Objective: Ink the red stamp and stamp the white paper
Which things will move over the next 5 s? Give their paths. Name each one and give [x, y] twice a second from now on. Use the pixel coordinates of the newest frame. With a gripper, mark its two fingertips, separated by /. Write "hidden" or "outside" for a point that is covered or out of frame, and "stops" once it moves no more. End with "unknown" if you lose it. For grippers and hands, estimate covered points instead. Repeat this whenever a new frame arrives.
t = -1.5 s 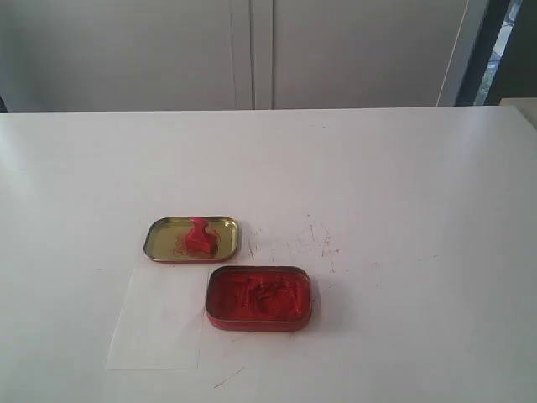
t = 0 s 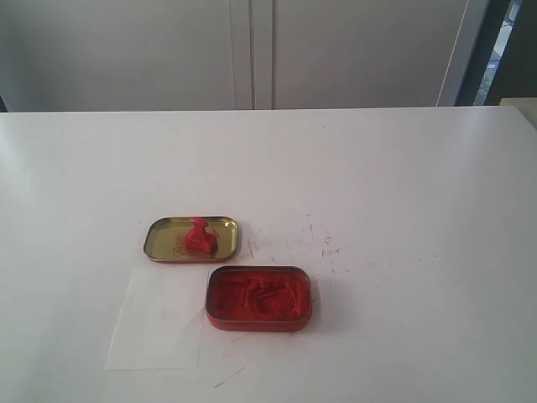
robot's left gripper: outside outside outside outside outside [0, 221]/[4, 222] [120, 198]/[122, 199] [172, 201]/[172, 203] [190, 210]/[189, 213] [209, 209]/[199, 232] [214, 234]/[205, 255]

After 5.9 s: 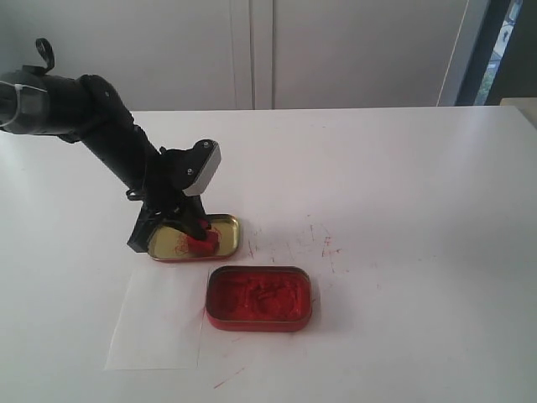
red stamp: [202, 238] [200, 201] [216, 196] [258, 269] [268, 282] [268, 293] [268, 296] [273, 294] stops
robot's left gripper: [213, 234]/[208, 245] [210, 200]/[208, 211] [224, 192]/[224, 202] [268, 264]/[269, 277] [287, 273]/[290, 286] [286, 287]/[289, 300] [283, 290]/[287, 303] [288, 297]/[292, 310] [284, 299]/[289, 310] [283, 299]/[288, 310] [286, 293]/[291, 304]

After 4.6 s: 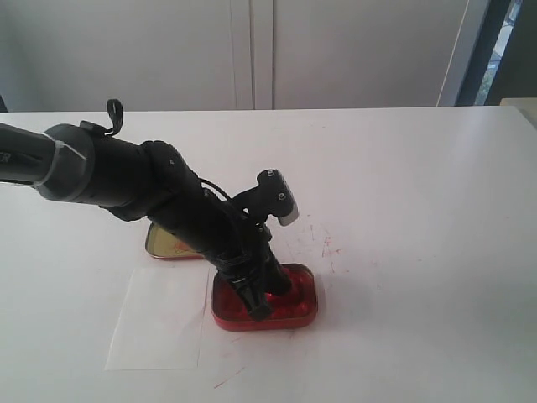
red stamp: [275, 293] [275, 293] [267, 294] [268, 290] [269, 286] [270, 280] stops
red ink pad tin: [264, 297] [264, 297] [256, 299] [257, 295] [258, 291] [259, 285] stops
robot's left gripper: [282, 299]/[288, 310] [285, 292]/[290, 303] [279, 289]/[283, 301] [284, 277]/[288, 289] [283, 280]/[288, 291] [283, 277]/[288, 288] [285, 276]/[290, 288] [289, 271]/[294, 282] [288, 273]/[294, 284] [291, 265]/[296, 276] [291, 273]/[296, 284]

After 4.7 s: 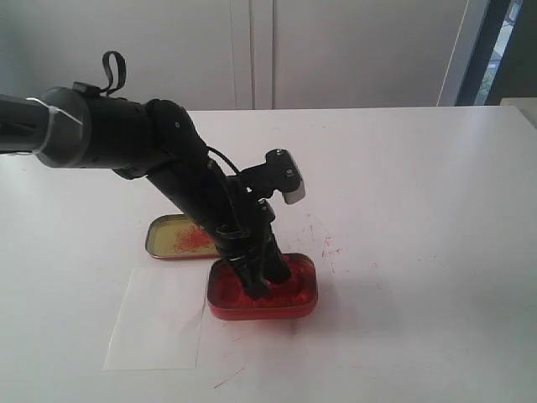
red stamp: [274, 281] [273, 281] [269, 279] [270, 277] [272, 274] [275, 269] [276, 279] [258, 274] [201, 285] [148, 298] [131, 290]
red ink pad tin: [262, 286] [261, 286] [257, 284] [258, 282] [261, 279] [265, 275] [280, 292] stops
robot's left gripper: [289, 274]/[294, 285] [289, 275]/[294, 285] [282, 274]/[288, 284] [279, 270]/[287, 279] [286, 268]/[293, 279] [289, 266]/[296, 277] [290, 263]/[297, 275] [274, 251]/[283, 263] [201, 272]/[211, 283] [139, 284]/[150, 292] [135, 277]/[147, 282]

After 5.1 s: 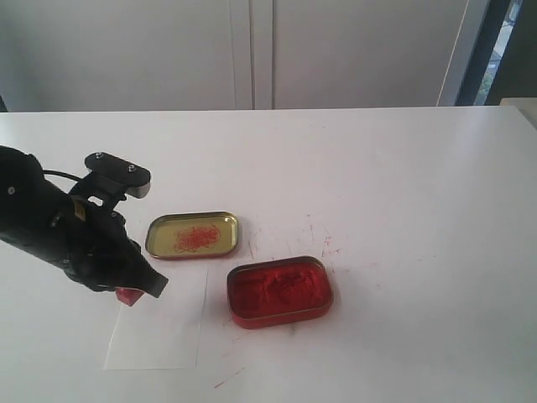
red stamp: [133, 290] [143, 303] [156, 307] [160, 296] [170, 301] [145, 284] [155, 301] [159, 312] [166, 310] stops
white paper sheet: [160, 318] [160, 318] [160, 318] [160, 318] [160, 318] [160, 318] [160, 318] [160, 318] [166, 313] stops
robot's left gripper: [135, 277]/[148, 282] [144, 292]/[157, 297] [157, 295]/[169, 300] [161, 285]/[173, 290] [171, 292]/[183, 298] [157, 273]/[170, 279] [155, 284]/[168, 289] [160, 294]/[174, 299] [169, 306]/[182, 311] stops

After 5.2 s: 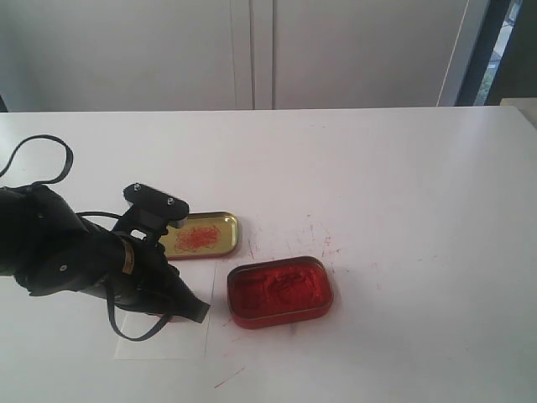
red stamp: [169, 307] [169, 307] [169, 307] [167, 307] [155, 305] [141, 302] [141, 302] [144, 303] [148, 303] [169, 278] [192, 279]
white paper sheet: [169, 311] [169, 311] [169, 311] [166, 311] [156, 317] [144, 325] stops
robot's left gripper: [168, 306]/[181, 311] [167, 306]/[180, 311] [167, 306]/[180, 311] [166, 304]/[179, 310] [143, 302]/[156, 307] [142, 291]/[156, 296] [142, 291]/[156, 296] [142, 290]/[156, 295] [144, 293]/[157, 300] [167, 268]/[179, 272] [193, 262]/[203, 263]

